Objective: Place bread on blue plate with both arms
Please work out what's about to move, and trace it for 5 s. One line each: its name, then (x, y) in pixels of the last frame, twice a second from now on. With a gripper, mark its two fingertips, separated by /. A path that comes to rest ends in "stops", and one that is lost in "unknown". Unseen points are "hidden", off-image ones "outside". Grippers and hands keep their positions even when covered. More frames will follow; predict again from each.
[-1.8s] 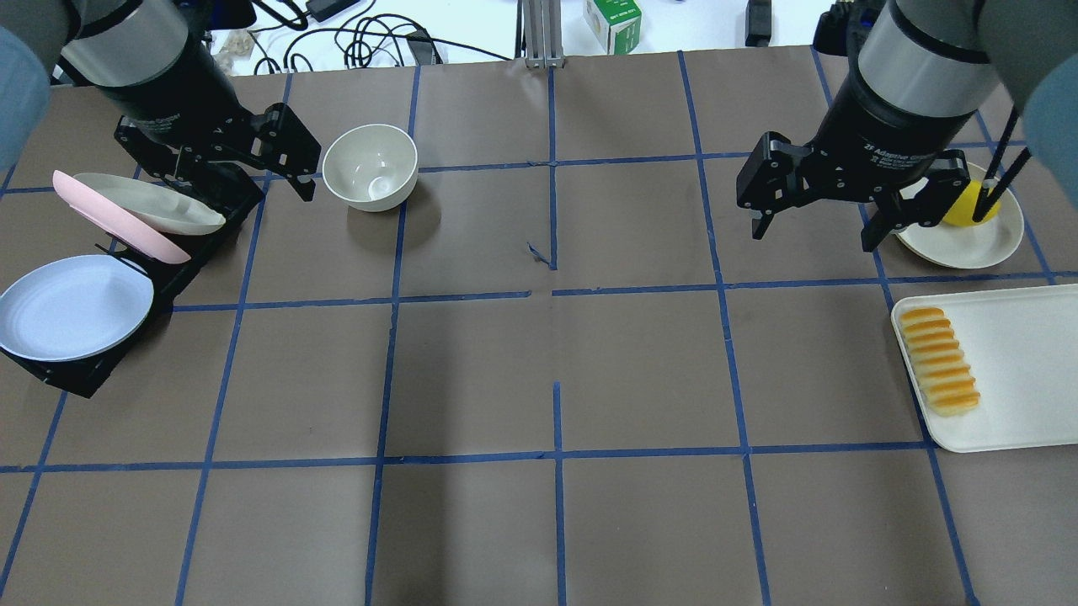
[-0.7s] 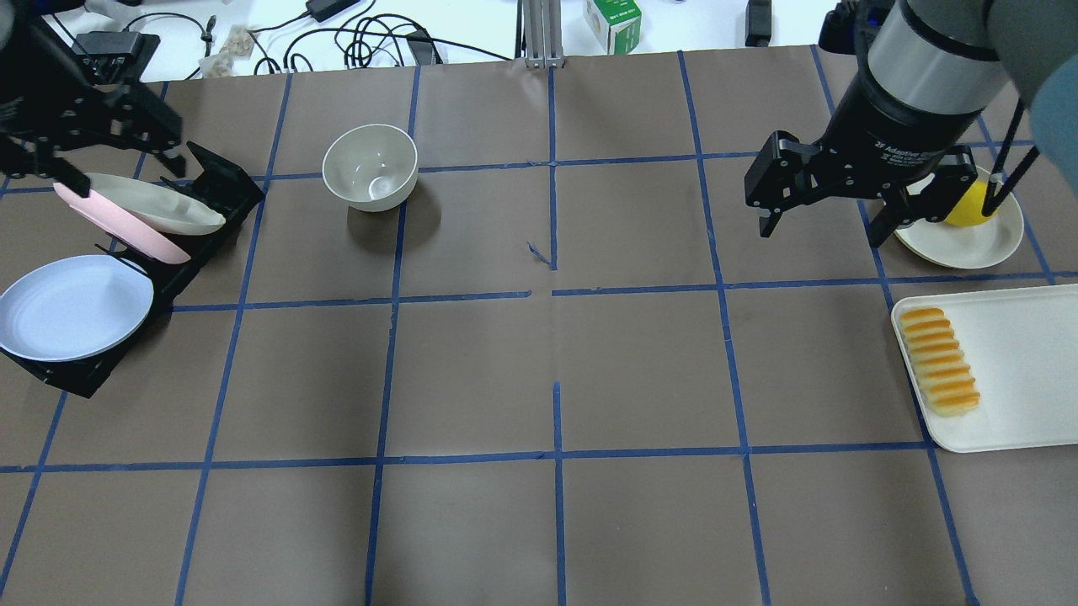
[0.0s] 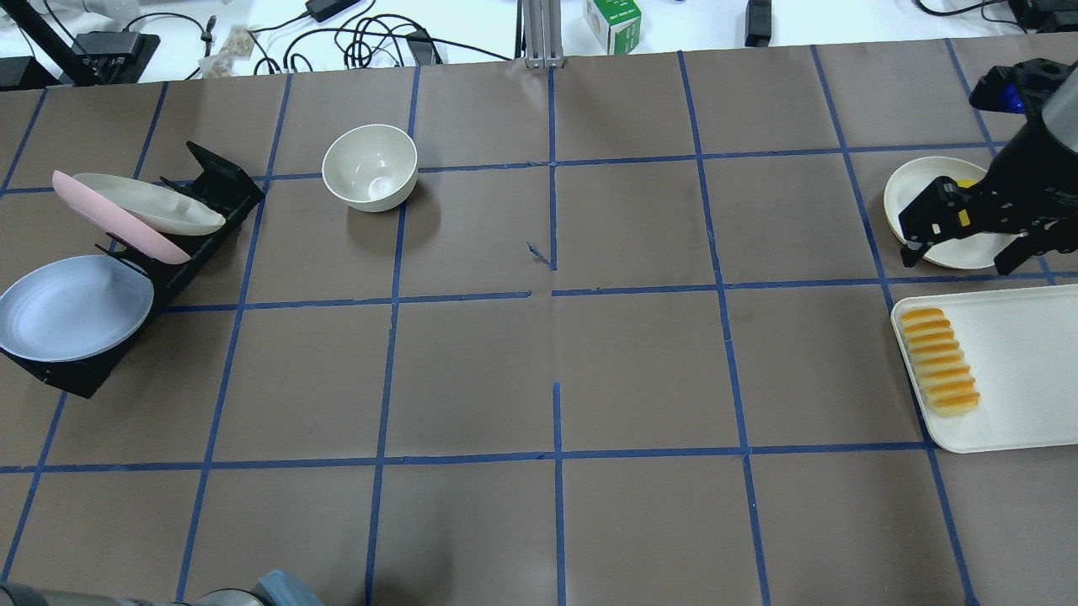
blue plate: (74, 308) (74, 308) (74, 308) (74, 308) (74, 308) (70, 313) (65, 319) (69, 319) (146, 307) (309, 284) (480, 287)
ridged golden bread: (938, 359) (938, 359) (938, 359) (938, 359) (938, 359) (941, 357) (944, 355) (988, 328) (1000, 291) (949, 268) (858, 264)
robot's left gripper: outside outside/(6, 313) outside/(21, 321) outside/(28, 332) outside/(28, 337) (7, 346)/(7, 346) outside outside (21, 323)/(21, 323) (286, 290)/(286, 290) (454, 310)/(454, 310)
robot's right gripper: (906, 258)/(993, 266) (938, 288)/(1015, 288) (924, 312)/(991, 310) (911, 327)/(974, 326) (907, 338)/(967, 338) (911, 342)/(960, 343) (933, 342)/(941, 342) (979, 317)/(986, 317) (995, 269)/(1003, 269) (920, 241)/(928, 241) (840, 240)/(848, 241)

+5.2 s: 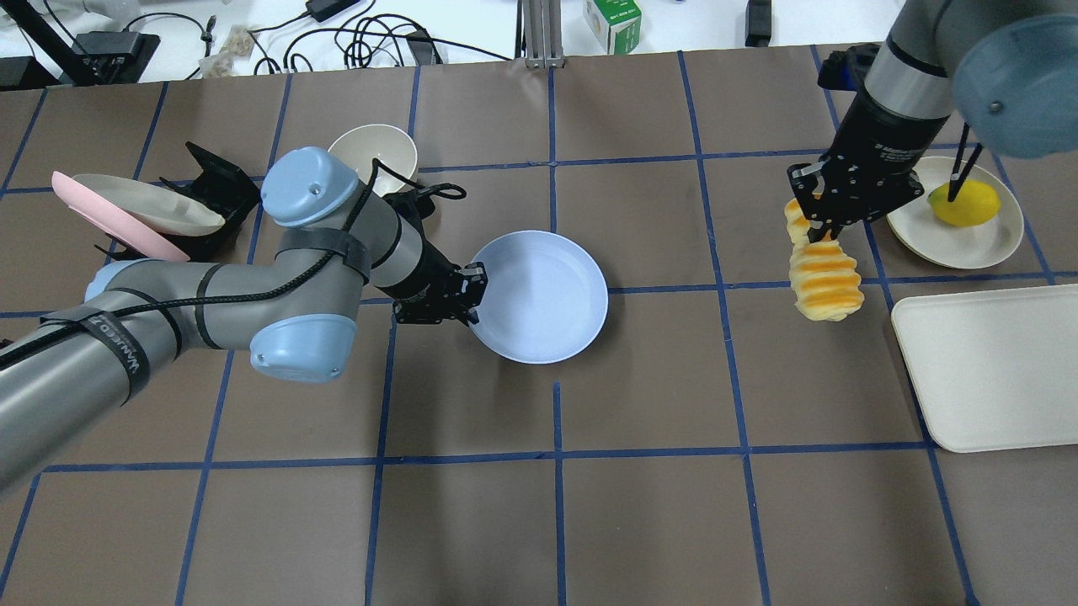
blue plate: (537, 296) (555, 317) stops
ridged golden bread: (820, 264) (727, 264) (643, 277) (571, 304) (558, 322) (554, 334) stops
robot's left gripper: (473, 319)/(473, 319) (493, 334)/(503, 329) (417, 271)/(473, 245) (289, 215)/(368, 205) (225, 192)/(314, 194) (217, 180)/(306, 182) (213, 174)/(302, 176) (212, 174)/(301, 173) (200, 177)/(290, 173) stops
robot's right gripper: (814, 240)/(821, 241) (713, 239)/(720, 239) (636, 253)/(643, 253) (565, 279)/(571, 279) (555, 301)/(561, 301) (550, 317)/(556, 317) (537, 318)/(573, 317) (532, 297)/(587, 296) (610, 238)/(679, 245) (721, 222)/(805, 239) (765, 243)/(861, 256)

